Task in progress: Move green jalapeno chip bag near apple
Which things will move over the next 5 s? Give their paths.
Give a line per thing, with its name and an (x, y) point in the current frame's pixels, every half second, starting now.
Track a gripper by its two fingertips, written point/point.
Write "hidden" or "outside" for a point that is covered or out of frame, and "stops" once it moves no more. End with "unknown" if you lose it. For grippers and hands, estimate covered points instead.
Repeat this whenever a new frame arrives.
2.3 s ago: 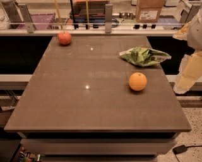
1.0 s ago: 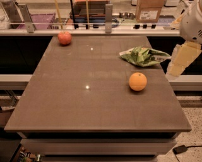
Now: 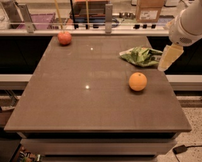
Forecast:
green jalapeno chip bag: (145, 57) (145, 57) (145, 57) (145, 57) (145, 57) (145, 57) (144, 56) (144, 55) (142, 53) (138, 49) (131, 43)
robot gripper: (161, 69)/(164, 28) (158, 70)/(163, 28) (156, 69)/(161, 29) (153, 68)/(157, 32) (149, 69)/(152, 34) (146, 69)/(147, 40) (145, 66)/(146, 46) (145, 62)/(146, 48) (143, 58)/(144, 47) (139, 53)/(139, 43) (134, 46)/(134, 36)

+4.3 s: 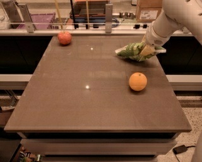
green jalapeno chip bag: (140, 52) (133, 45) (127, 39) (118, 35) (109, 34) (102, 34) (97, 35) (93, 36) (91, 38) (90, 40) (89, 41)
robot gripper: (141, 55)/(141, 45) (136, 48)/(135, 39) (130, 41)/(130, 32) (122, 37)/(122, 28) (113, 36)/(113, 27) (106, 36)/(106, 28) (100, 37)/(100, 29) (95, 39)/(95, 30) (93, 41)/(93, 32) (92, 43)/(92, 34) (91, 46)/(92, 35)

